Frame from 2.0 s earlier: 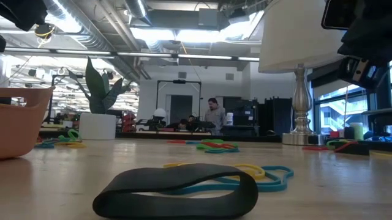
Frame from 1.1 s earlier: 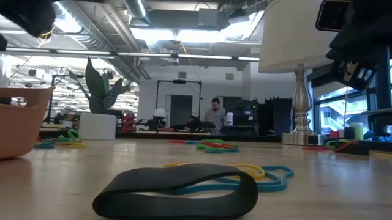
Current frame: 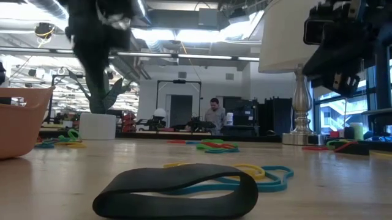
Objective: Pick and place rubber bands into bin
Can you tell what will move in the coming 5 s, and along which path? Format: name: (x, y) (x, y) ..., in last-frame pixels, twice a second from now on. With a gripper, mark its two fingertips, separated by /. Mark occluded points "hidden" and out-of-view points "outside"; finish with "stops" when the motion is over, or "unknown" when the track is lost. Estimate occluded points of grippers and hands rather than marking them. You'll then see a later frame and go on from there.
red rubber band: (38, 144) (38, 144) (38, 144) (38, 144) (38, 144) (38, 144) (38, 144) (38, 144) (43, 111) (54, 83) (61, 75)
green rubber band: (69, 136) (69, 136) (69, 136) (69, 136) (69, 136) (69, 136) (69, 136) (69, 136) (64, 136) (58, 136) (58, 138)
robot's left gripper: (100, 91)/(100, 91) (91, 102)/(91, 102) (78, 106)/(81, 105) (51, 119)/(54, 119) (40, 124)/(45, 125) (34, 124)/(34, 124) (41, 129)/(37, 129) (18, 144)/(14, 145) (32, 100)/(32, 100) (66, 55)/(66, 55) (77, 49)/(77, 49)
robot's right gripper: (304, 74)/(304, 75) (317, 98)/(317, 98) (302, 100)/(302, 101) (297, 101)/(297, 102) (295, 102)/(295, 103) (294, 102)/(294, 103) (294, 102)/(294, 103) (294, 102)/(294, 103) (296, 102)/(296, 103) (298, 101)/(298, 102) (300, 101)/(300, 102)

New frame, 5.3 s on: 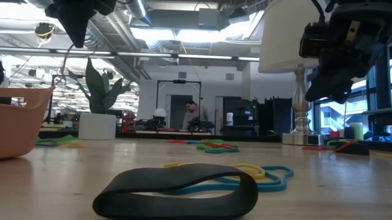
red rubber band: (66, 71) (63, 26) (10, 30) (2, 78) hidden hidden hidden hidden hidden hidden hidden
robot's left gripper: (79, 47)/(79, 47) outside outside outside outside outside (99, 58)/(99, 58) (137, 91)/(137, 91) (139, 78)/(139, 78) stops
robot's right gripper: (306, 100)/(306, 100) (308, 100)/(308, 101) (308, 100)/(308, 101) (308, 100)/(307, 100) (308, 100)/(307, 100) (306, 98)/(306, 99) (283, 86)/(283, 87) (279, 77)/(279, 77) (320, 106)/(322, 106) (330, 110)/(340, 110) (335, 130)/(344, 128)

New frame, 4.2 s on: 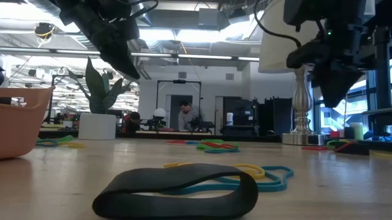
yellow rubber band: (380, 153) (379, 152) (378, 152) (373, 150) (369, 137) (349, 118) (273, 68) (235, 62) (234, 62) (227, 98) (204, 145)
wide black rubber band: (352, 149) (351, 149) (351, 149) (345, 149) (341, 149) stops
robot's left gripper: (139, 77)/(139, 77) (139, 77)/(139, 77) (139, 77)/(139, 77) (139, 77)/(139, 77) (139, 77)/(139, 77) (148, 69)/(148, 68) (171, 36)/(173, 31) (203, 27)/(205, 20) (225, 25)/(227, 17) stops
robot's right gripper: (328, 109)/(333, 109) (329, 118)/(340, 116) (343, 141)/(350, 139) (342, 152)/(343, 152) (342, 118)/(343, 118) (334, 82)/(334, 82) (264, 36)/(264, 36) (221, 21)/(221, 21) (220, 25)/(220, 25) (221, 28)/(221, 28) (216, 17)/(216, 17)

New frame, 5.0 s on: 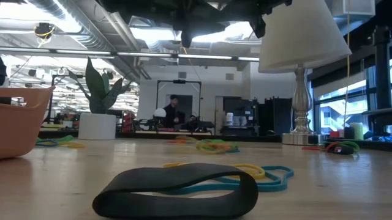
yellow rubber band: (204, 145) (202, 147) (200, 149) (199, 149) (199, 149) (177, 91) hidden hidden hidden hidden hidden
robot's left gripper: (225, 27)/(226, 18) (208, 55)/(209, 49) (183, 81)/(181, 79) (181, 125)/(178, 126) (182, 158)/(180, 161) (167, 63)/(167, 63) outside outside outside (10, 59)/outside (124, 52)/(124, 52)
robot's right gripper: (216, 17)/(216, 17) (229, 40)/(229, 40) (282, 87)/(282, 87) (319, 95)/(319, 95) (327, 90)/(327, 90) (328, 91)/(328, 91) (325, 91)/(325, 91) (322, 91)/(322, 91) (322, 91)/(322, 91) (322, 91)/(322, 91) (317, 83)/(317, 85)

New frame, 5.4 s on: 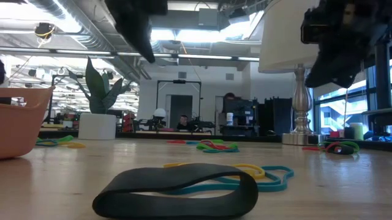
red rubber band: (177, 141) (177, 141) (177, 141) (177, 141) (177, 141) (178, 142) (178, 142) (176, 141) (173, 141) (161, 123) (135, 79)
robot's left gripper: (154, 63)/(154, 63) (169, 88)/(169, 88) (181, 104)/(181, 104) (174, 130)/(177, 131) (171, 144)/(173, 145) (174, 120)/(175, 120) (185, 100)/(186, 99) (176, 137)/(182, 138) (173, 146)/(174, 146) (166, 116)/(166, 116) (142, 64)/(142, 64)
robot's right gripper: (306, 86)/(306, 86) (283, 79)/(283, 79) (281, 89)/(281, 89) (278, 94)/(278, 94) (278, 98)/(279, 98) (279, 99)/(280, 99) (285, 101)/(286, 101) (286, 101)/(286, 101) (285, 100)/(285, 101) stops

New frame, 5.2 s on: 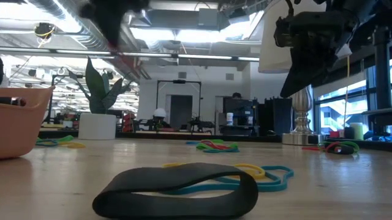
red rubber band: (125, 62) (13, 26) hidden hidden hidden hidden hidden hidden hidden hidden hidden
robot's left gripper: (113, 47)/(113, 47) outside outside outside outside outside (84, 69)/(84, 69) (95, 76)/(95, 76) (98, 52)/(98, 52) (99, 46)/(99, 46) (102, 37)/(102, 37)
robot's right gripper: (281, 97)/(281, 98) (278, 95)/(279, 96) (273, 91)/(273, 91) (271, 89)/(271, 89) (271, 89)/(271, 89) (268, 86)/(268, 86) (242, 55)/(242, 56) (196, 61)/(196, 61) (180, 103)/(180, 104) (186, 133)/(192, 133) (190, 149)/(194, 148)

